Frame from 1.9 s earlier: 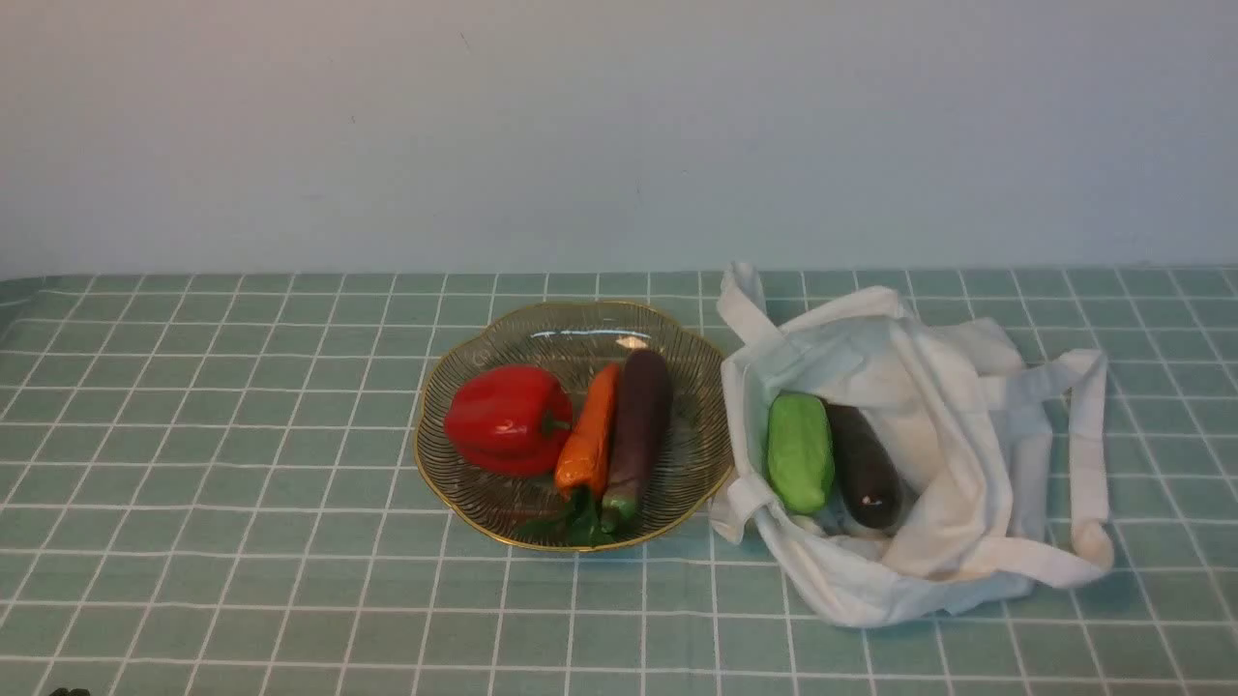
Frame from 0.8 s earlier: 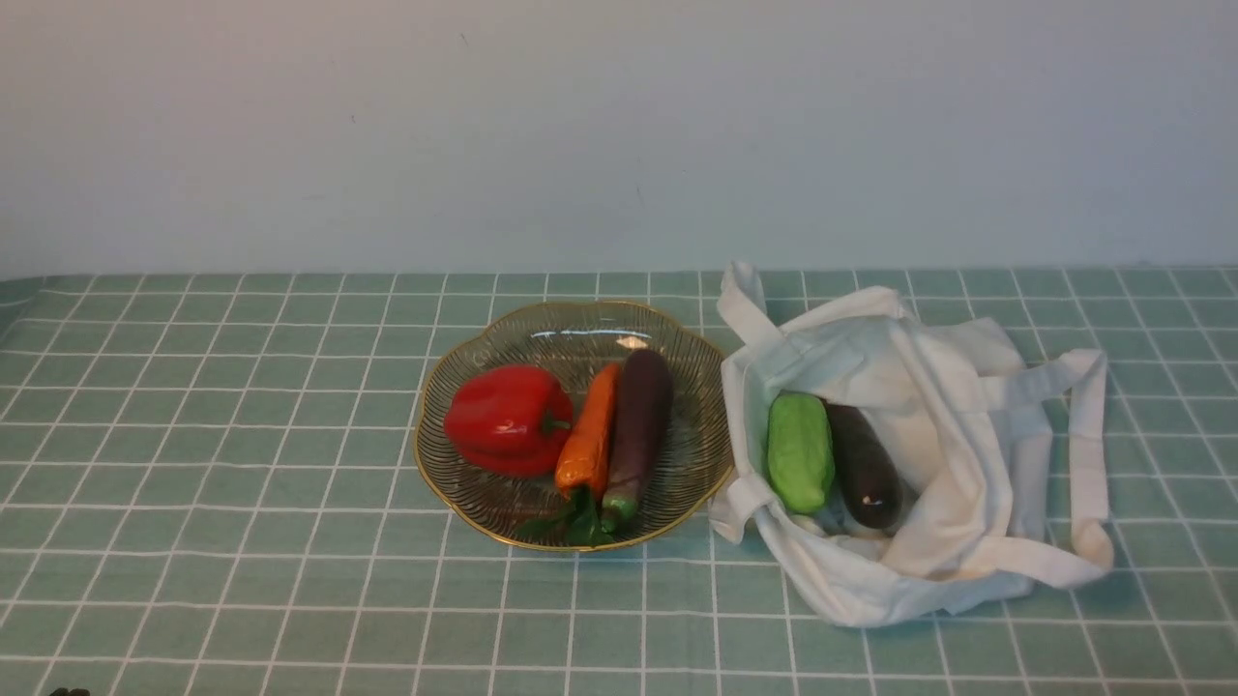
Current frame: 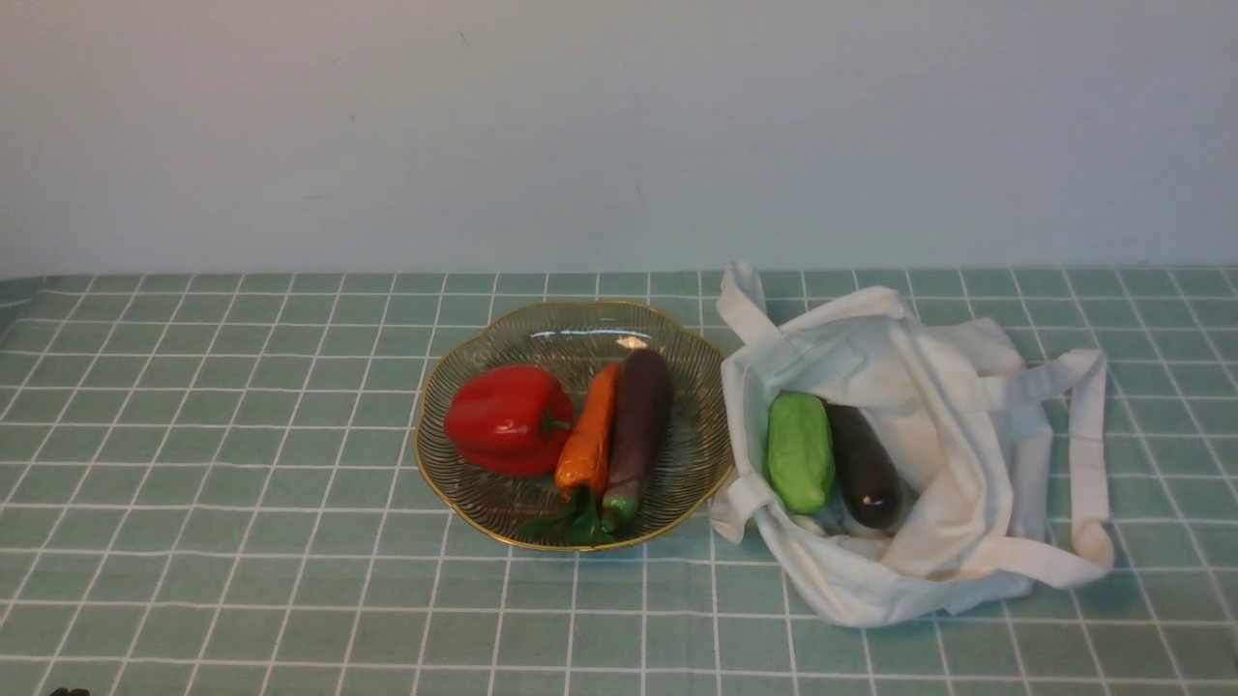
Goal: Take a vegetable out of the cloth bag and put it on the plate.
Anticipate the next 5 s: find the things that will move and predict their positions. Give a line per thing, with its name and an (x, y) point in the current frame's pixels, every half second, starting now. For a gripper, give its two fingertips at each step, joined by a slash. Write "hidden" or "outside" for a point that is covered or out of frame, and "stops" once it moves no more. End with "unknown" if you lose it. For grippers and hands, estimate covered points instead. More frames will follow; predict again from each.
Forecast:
dark purple eggplant: (861, 460) (861, 460) (861, 460) (861, 460) (861, 460) (861, 464) (884, 458) (919, 492) (952, 557) (886, 444) (725, 380)
light green gourd: (799, 452) (799, 452) (799, 452) (799, 452) (799, 452) (798, 451) (803, 460) (815, 467) (828, 468) stops
robot's right gripper: outside outside (1175, 630)/(1175, 630) (912, 521)/(913, 521) (880, 443)/(908, 443) (843, 494)/(898, 495) (864, 502)/(917, 500) (955, 535)/(1016, 528) (966, 612)/(1027, 605) (936, 562)/(990, 551) (682, 387)/(729, 386)

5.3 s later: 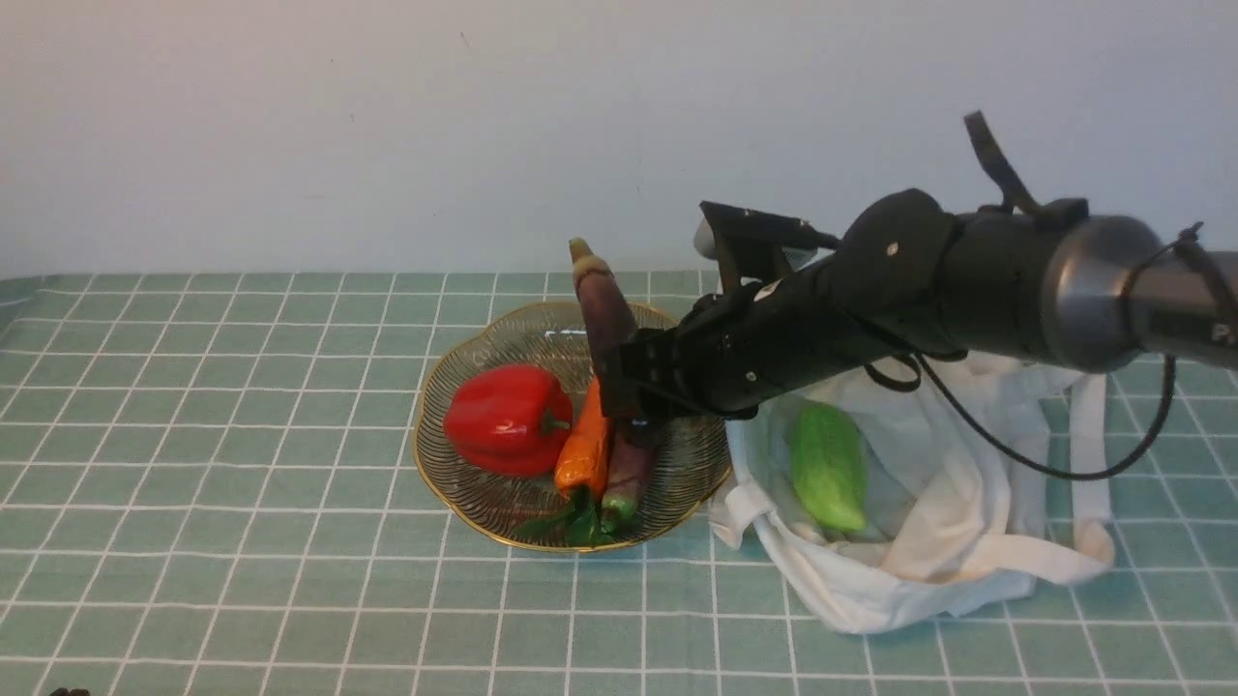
dark purple eggplant: (615, 348) (601, 394) stops
robot's right gripper: (610, 402)/(656, 403) (569, 425)/(642, 431) (561, 200)/(596, 195) outside outside outside outside outside outside outside outside

